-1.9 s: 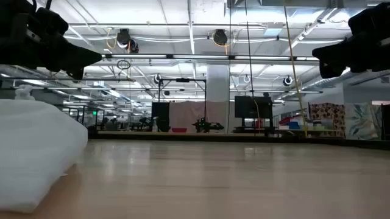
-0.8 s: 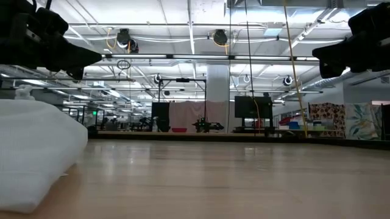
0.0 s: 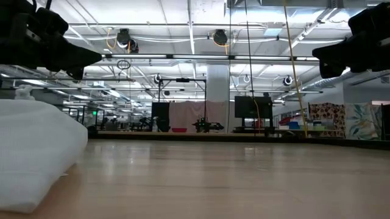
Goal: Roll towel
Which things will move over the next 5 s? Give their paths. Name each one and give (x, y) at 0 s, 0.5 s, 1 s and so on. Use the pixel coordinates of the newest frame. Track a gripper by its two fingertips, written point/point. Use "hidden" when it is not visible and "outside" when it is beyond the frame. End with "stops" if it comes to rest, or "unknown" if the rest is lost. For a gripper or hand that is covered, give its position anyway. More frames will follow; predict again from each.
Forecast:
robot's left gripper: (99, 60)/(98, 59) (99, 60)/(98, 59) (99, 60)/(98, 59) (99, 60)/(98, 59) (100, 56)/(99, 55) (98, 14)/(97, 12) outside (119, 27)/(118, 25) (121, 39)/(120, 38) (83, 82)/(78, 75) (46, 127)/(24, 123)
robot's right gripper: (313, 53)/(313, 53) (313, 53)/(313, 53) (313, 53)/(313, 53) (313, 53)/(313, 53) (313, 53)/(313, 53) (313, 54)/(313, 54) (313, 54)/(313, 54) (310, 40)/(310, 40) outside (276, 63)/(276, 63) (265, 88)/(265, 88)

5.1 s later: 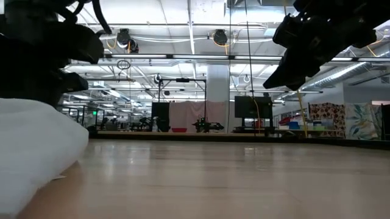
white towel: (32, 148) (33, 145) (98, 137) (136, 134) (132, 138) (135, 137) (140, 135) (143, 134) (135, 138) (128, 140) (125, 140)
robot's left gripper: (42, 128)/(26, 126) (45, 113)/(45, 112) (136, 47)/(136, 47) (101, 82)/(101, 82) (93, 96)/(93, 96) (104, 89)/(102, 89) (129, 68)/(125, 68) (136, 95)/(136, 99) (152, 97)/(150, 95) (166, 83)/(162, 82) (170, 66)/(169, 66)
robot's right gripper: (264, 86)/(264, 86) (269, 79)/(269, 79) (247, 65)/(247, 65) (219, 96)/(220, 98) (174, 117)/(179, 117) (168, 126)/(169, 125) (184, 76)/(184, 75) (199, 43)/(199, 43) (204, 36)/(204, 36) (196, 27)/(196, 27) (197, 35)/(197, 35)

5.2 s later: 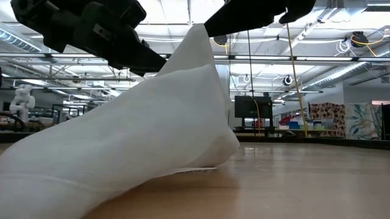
white towel: (123, 141) (123, 141) (124, 139) (123, 138) (137, 131) (160, 129) (161, 131) (160, 133) (160, 134) (163, 136) (167, 138)
robot's left gripper: (171, 69)/(167, 66) (181, 72)/(180, 72) (169, 42)/(169, 42) (146, 63)/(146, 63) (157, 58)/(157, 58) (171, 39)/(171, 39) (171, 41)/(171, 41) (171, 33)/(171, 33) (175, 45)/(175, 45) (175, 51)/(175, 51) (176, 50)/(175, 38)
robot's right gripper: (197, 35)/(197, 35) (196, 38)/(196, 38) (240, 40)/(239, 44) (229, 122)/(226, 117) (217, 93)/(217, 92) (209, 19)/(209, 19) (265, 114)/(261, 112) (213, 41)/(216, 41) (189, 46)/(195, 53) (198, 56)/(199, 56) (226, 71)/(226, 71)

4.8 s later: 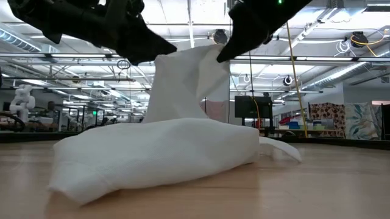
white towel: (166, 137) (168, 139) (169, 141) (159, 115) (153, 113) (151, 118) (151, 120) (152, 123) (154, 124) stops
robot's left gripper: (175, 54)/(175, 48) (179, 64)/(180, 48) (191, 57)/(192, 54) outside (160, 64)/(160, 63) (137, 82)/(134, 82) (146, 77)/(136, 77) (178, 119)/(170, 127) (175, 136)/(167, 143) (183, 108)/(183, 108) (188, 77)/(188, 77)
robot's right gripper: (219, 62)/(219, 62) (227, 72)/(227, 72) (228, 66)/(228, 66) (234, 22)/(234, 22) (224, 66)/(224, 66) (224, 69)/(224, 69) (223, 70)/(223, 70) (227, 74)/(227, 74) (227, 74)/(227, 74) (227, 75)/(227, 75) (219, 68)/(219, 68)

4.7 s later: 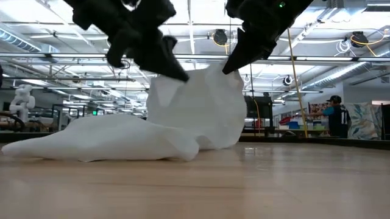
white towel: (155, 123) (154, 127) (152, 131) (152, 131) (153, 131) (155, 127) stops
robot's left gripper: (185, 77)/(185, 77) (196, 83)/(195, 83) (197, 93)/(196, 93) (196, 93)/(196, 93) (197, 91)/(197, 91) (200, 86)/(200, 86) (200, 85)/(200, 85) (202, 81)/(202, 81) (203, 81)/(203, 81) (199, 85)/(198, 85) (200, 75)/(199, 75)
robot's right gripper: (224, 72)/(224, 72) (218, 67)/(218, 68) (225, 61)/(228, 68) (248, 58)/(246, 62) (228, 75)/(232, 73) (224, 84)/(228, 80) (230, 81)/(235, 74) (228, 91)/(232, 85) (222, 88)/(226, 84) (222, 78)/(223, 78) (215, 86)/(216, 85)

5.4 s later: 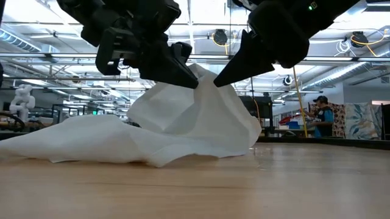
white towel: (157, 127) (157, 127) (156, 126) (156, 125) (157, 125) (157, 126) (157, 126) (157, 127) (161, 126) (165, 125) (166, 124)
robot's left gripper: (195, 85)/(195, 85) (196, 85)/(196, 85) (200, 80)/(199, 80) (190, 72)/(182, 70) (201, 62)/(195, 69) (197, 57)/(190, 64) (177, 63)/(162, 82) (185, 45)/(174, 61) (209, 56)/(202, 72) (200, 71)/(194, 84) (212, 46)/(207, 59)
robot's right gripper: (216, 84)/(217, 83) (215, 87)/(219, 83) (214, 96)/(215, 95) (218, 95)/(218, 95) (217, 96)/(218, 96) (218, 99)/(218, 99) (218, 100)/(218, 100) (218, 106)/(218, 106) (216, 88)/(216, 88) (222, 93)/(222, 93) (222, 88)/(222, 88)

